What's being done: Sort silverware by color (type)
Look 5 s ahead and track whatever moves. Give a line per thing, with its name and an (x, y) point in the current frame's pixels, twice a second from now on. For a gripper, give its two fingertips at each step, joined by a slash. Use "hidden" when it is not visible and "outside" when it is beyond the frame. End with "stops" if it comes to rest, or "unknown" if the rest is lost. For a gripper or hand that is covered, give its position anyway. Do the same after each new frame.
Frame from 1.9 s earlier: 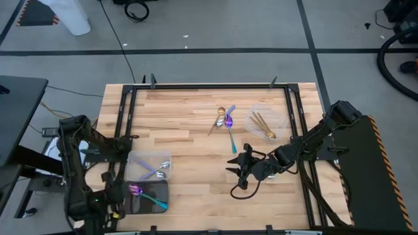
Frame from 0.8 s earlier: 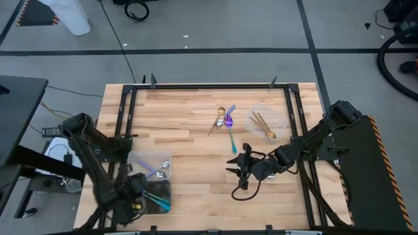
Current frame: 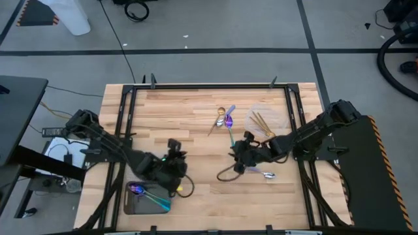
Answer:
silver spoon with lavender handle: (225, 116) (225, 116) (225, 116) (225, 116) (225, 116) (225, 116) (225, 115) (222, 115) (217, 113) (197, 128) hidden
robot's left gripper: (186, 152)/(186, 157) (203, 134)/(204, 139) (208, 121)/(209, 128) (216, 124)/(215, 131) (217, 122)/(215, 128) (220, 124)/(218, 129) (218, 124)/(218, 125) (217, 127)/(217, 127) (212, 121)/(212, 121) (192, 136)/(192, 137) (167, 146)/(167, 146)
robot's right gripper: (228, 154)/(230, 149) (235, 149)/(238, 145) (234, 139)/(238, 134) (232, 139)/(236, 133) (230, 140)/(234, 135) (229, 141)/(233, 136) (227, 141)/(231, 136) (228, 141)/(231, 136) (228, 136)/(232, 131) stops

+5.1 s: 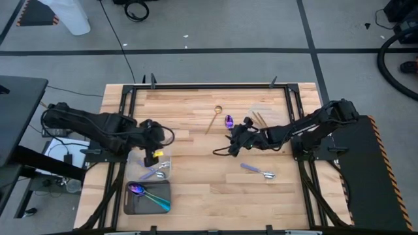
silver spoon with lavender handle: hidden (184, 140) (194, 140) (203, 138) (207, 137) (210, 136) (213, 137) (215, 137) (213, 136) (208, 134) (193, 139)
robot's left gripper: (163, 147)/(164, 147) (176, 146)/(176, 146) (189, 143)/(189, 143) (204, 138)/(204, 139) (207, 138)/(207, 139) (206, 132)/(206, 138) (206, 131)/(206, 140) (212, 132)/(212, 142) (217, 131)/(218, 138) (216, 135)/(216, 137) (197, 143)/(197, 144)
robot's right gripper: (226, 135)/(229, 129) (214, 143)/(215, 136) (210, 139)/(210, 131) (209, 141)/(209, 134) (210, 137)/(210, 132) (210, 135)/(210, 134) (205, 139)/(205, 138) (204, 140)/(204, 138) (204, 137)/(204, 135) (204, 140)/(204, 133) (207, 148)/(207, 135)

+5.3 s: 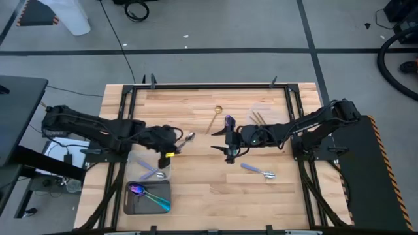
silver spoon with lavender handle: (184, 142) (173, 150) (162, 157) (153, 163) (153, 162) hidden (151, 163) stops
robot's left gripper: (180, 151)/(181, 153) (157, 163)/(157, 164) (141, 168)/(141, 170) (138, 170)/(139, 171) (140, 170)/(141, 173) (156, 168)/(156, 173) (178, 146)/(178, 152) (181, 131)/(182, 137) stops
robot's right gripper: (211, 146)/(211, 135) (214, 141)/(216, 131) (214, 142)/(216, 133) (214, 142)/(215, 133) (214, 142)/(215, 133) (215, 144)/(215, 135) (222, 145)/(224, 138) (235, 159)/(238, 152) (247, 168)/(248, 162) (256, 173)/(257, 166) (259, 176)/(260, 169)

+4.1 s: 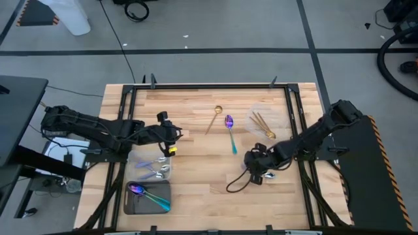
silver spoon with lavender handle: (259, 171) (258, 172) (258, 172) (257, 173) (247, 170) (233, 165) (224, 159) (223, 158) (222, 159) (218, 160) (204, 158)
robot's left gripper: (182, 129)/(184, 135) (182, 129)/(184, 135) (182, 129)/(184, 135) (184, 138)/(184, 143) (186, 146)/(186, 157) (199, 152)/(197, 161) (209, 146)/(206, 153) (217, 147)/(214, 153) (216, 150)/(215, 150) (214, 153)/(213, 154) (205, 155)/(204, 156)
robot's right gripper: (248, 170)/(249, 163) (257, 174)/(258, 168) (259, 176)/(261, 170) (258, 174)/(258, 172) (248, 172)/(248, 170) (232, 169)/(233, 167) (225, 162)/(225, 161) (221, 159)/(221, 158) (219, 158)/(220, 158) (218, 157)/(219, 154) (219, 151)/(220, 147)

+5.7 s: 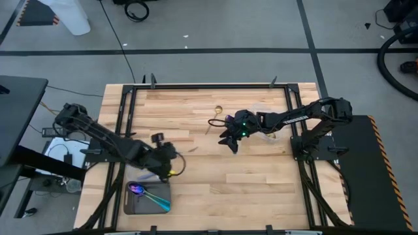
silver spoon with lavender handle: (184, 154) (170, 159) (153, 164) (155, 163) (152, 164) stops
robot's left gripper: (174, 154)/(174, 155) (159, 161)/(160, 162) (143, 170)/(144, 171) (141, 166)/(142, 168) (139, 168)/(141, 172) (144, 166)/(146, 172) (162, 148)/(164, 153) (173, 135)/(176, 142) (175, 131)/(179, 139) (175, 134)/(177, 142) (171, 142)/(174, 150)
robot's right gripper: (218, 143)/(220, 138) (218, 143)/(219, 137) (218, 145)/(220, 139) (218, 145)/(219, 139) (218, 146)/(220, 140) (218, 145)/(219, 139) (219, 141)/(222, 135) (229, 141)/(232, 136) (230, 139)/(234, 135) (229, 136)/(234, 132) (228, 136)/(231, 134)

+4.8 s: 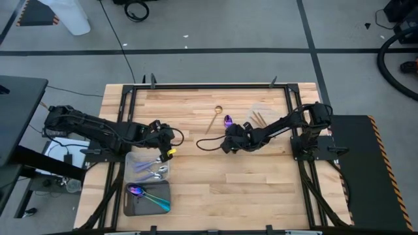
iridescent purple and teal spoon: (231, 133) (228, 134) (225, 138) (223, 141) (220, 145) (216, 148) (212, 150) (208, 153) (205, 155) (202, 157) (199, 159)
robot's left gripper: (171, 137)/(174, 145) (171, 145)/(173, 153) (175, 151)/(176, 159) (175, 150)/(176, 158) (180, 148)/(180, 157) (184, 147)/(184, 156) (179, 150)/(179, 158) (183, 152)/(182, 160) (188, 149)/(188, 160) (189, 150)/(189, 163) (171, 154)/(170, 167)
robot's right gripper: (228, 136)/(232, 132) (228, 137)/(228, 137) (224, 139)/(224, 139) (224, 138)/(224, 138) (219, 146)/(220, 145) (215, 149)/(215, 148) (206, 151)/(207, 151) (202, 153)/(203, 153) (203, 155)/(203, 155) (199, 159)/(199, 159) (194, 161)/(194, 160)

